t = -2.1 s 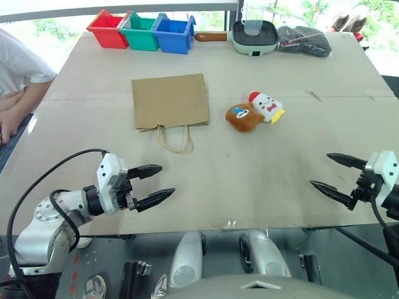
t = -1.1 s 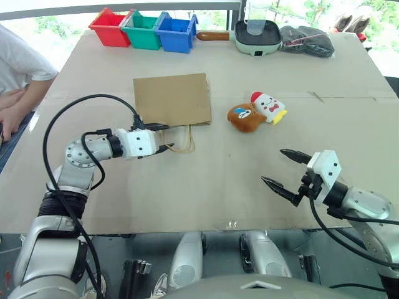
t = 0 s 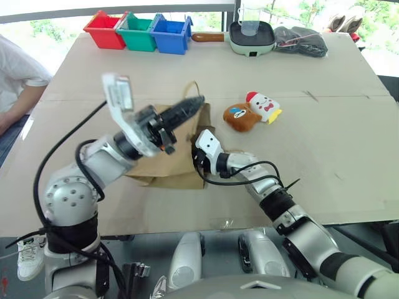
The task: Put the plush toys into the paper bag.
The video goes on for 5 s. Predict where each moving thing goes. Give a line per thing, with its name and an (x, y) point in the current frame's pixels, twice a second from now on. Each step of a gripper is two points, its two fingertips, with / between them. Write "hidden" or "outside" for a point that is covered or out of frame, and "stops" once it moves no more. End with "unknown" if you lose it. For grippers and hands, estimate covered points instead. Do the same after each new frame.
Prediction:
brown paper bag: (170, 147) (165, 141) (161, 142) (157, 143) (152, 145) (160, 143) (163, 146) (163, 150) (162, 153) (169, 149) (176, 153)
brown bear plush toy: (241, 116) (241, 118) (235, 116) (226, 114) (218, 112) (222, 108) (222, 111) (200, 133) (185, 150) (184, 145) (188, 146)
white plush toy with red hat: (264, 107) (263, 108) (263, 108) (263, 107) (264, 106) hidden (267, 106) (267, 106) (266, 106) (261, 105) (234, 111)
left gripper: (203, 97)/(204, 99) (145, 57)/(147, 59) (147, 65)/(150, 67) (157, 75)/(159, 77) (166, 84)/(168, 87) (173, 84)/(175, 86) (172, 86)/(174, 88) (171, 88)/(173, 90) (163, 87)/(165, 89) (170, 86)/(173, 88) (185, 88)/(187, 90)
right gripper: (185, 141)/(184, 149) (177, 143)/(177, 150) (188, 132)/(188, 140) (202, 119)/(202, 128) (216, 107)/(215, 116) (219, 104)/(220, 113) (217, 105)/(218, 114) (192, 124)/(193, 134) (189, 129)/(205, 154) (255, 94)/(246, 106) (236, 108)/(233, 117)

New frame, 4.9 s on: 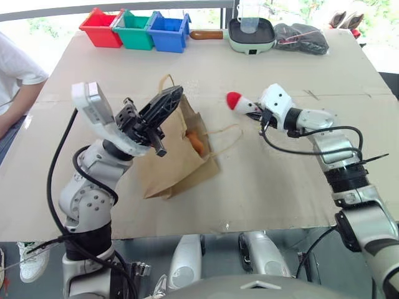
brown paper bag: (176, 152) (173, 158) (174, 171) (174, 176) (172, 173) (160, 146) (176, 145) (189, 131) (219, 123) (214, 122) (208, 122)
brown bear plush toy: (188, 146) hidden hidden hidden hidden hidden hidden hidden (217, 128) (212, 127) (207, 126)
white plush toy with red hat: (246, 106) (189, 132) (191, 148) (191, 153) (191, 153) hidden (195, 120) (218, 117) (256, 167) (252, 155) (244, 143)
left gripper: (181, 86)/(183, 88) (201, 95)/(203, 98) (182, 97)/(184, 99) (176, 97)/(178, 99) (175, 93)/(177, 96) (148, 52)/(150, 55) (180, 60)/(183, 62) (208, 42)/(210, 44) (204, 67)/(206, 70) (201, 64)/(203, 66) (205, 63)/(207, 65)
right gripper: (248, 105)/(245, 113) (186, 123)/(187, 133) (207, 123)/(207, 149) (227, 128)/(216, 149) (205, 124)/(203, 126) (227, 42)/(225, 45) (226, 112)/(214, 120) (224, 108)/(211, 122) (229, 120)/(216, 135) (257, 138)/(247, 152) (254, 141)/(250, 149)

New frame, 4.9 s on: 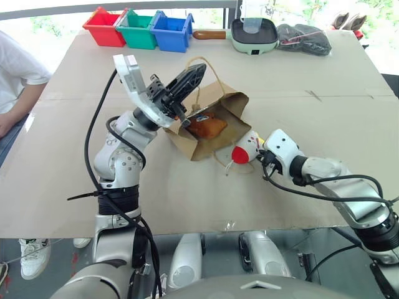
brown paper bag: (208, 122) (207, 121) (193, 127) (190, 142) (185, 138) (170, 144) (162, 147) (158, 148) (157, 148) (184, 128) (209, 109)
brown bear plush toy: (207, 126) (209, 125) (203, 123) hidden hidden hidden hidden hidden hidden (212, 121) (220, 114)
white plush toy with red hat: (247, 147) (231, 128) (215, 119) (206, 124) (210, 131) (195, 141) (189, 144) (192, 143) (192, 142) (194, 120) (205, 98)
left gripper: (204, 64)/(206, 65) (207, 61)/(210, 62) (211, 65)/(213, 67) (204, 70)/(207, 72) (209, 52)/(211, 54) (195, 85)/(197, 87) (183, 102)/(184, 103) (178, 101)/(180, 102) (173, 101)/(175, 103) (153, 78)/(156, 80) (152, 60)/(154, 62)
right gripper: (257, 144)/(252, 153) (242, 129)/(239, 136) (223, 115)/(222, 123) (213, 118)/(213, 126) (219, 130)/(218, 137) (200, 136)/(199, 144) (203, 140)/(202, 158) (225, 139)/(216, 152) (211, 132)/(206, 137) (208, 86)/(206, 89) (227, 64)/(226, 67)

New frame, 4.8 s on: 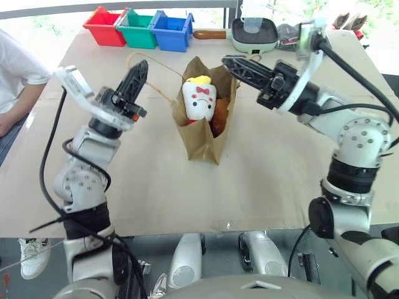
brown paper bag: (204, 112) (216, 105) (222, 101) (215, 102) (207, 103) (203, 99) (200, 92) (210, 96) (231, 108) (229, 112) (229, 114)
brown bear plush toy: (216, 117) (226, 111) (231, 107) (223, 105) (217, 105) (212, 102) (207, 96) hidden hidden hidden hidden
white plush toy with red hat: (199, 100) (212, 95) (217, 93) (208, 93) (201, 94) (198, 90) (195, 84) (205, 83) (225, 87) (225, 97) (224, 98)
left gripper: (145, 60)/(148, 62) (162, 61)/(165, 63) (172, 81)/(174, 83) (165, 91)/(167, 93) (152, 104)/(164, 110) (165, 114)/(187, 122) (174, 113)/(200, 120) (179, 111)/(198, 116) (192, 111)/(196, 114) (180, 121)/(187, 131) (168, 123)/(179, 138)
right gripper: (224, 57)/(222, 60) (233, 74)/(231, 77) (246, 83)/(237, 91) (256, 89)/(244, 108) (255, 108)/(247, 120) (222, 122)/(220, 127) (196, 129)/(195, 133) (219, 132)/(213, 145) (264, 133)/(251, 163) (277, 137)/(261, 166) (283, 140)/(267, 167)

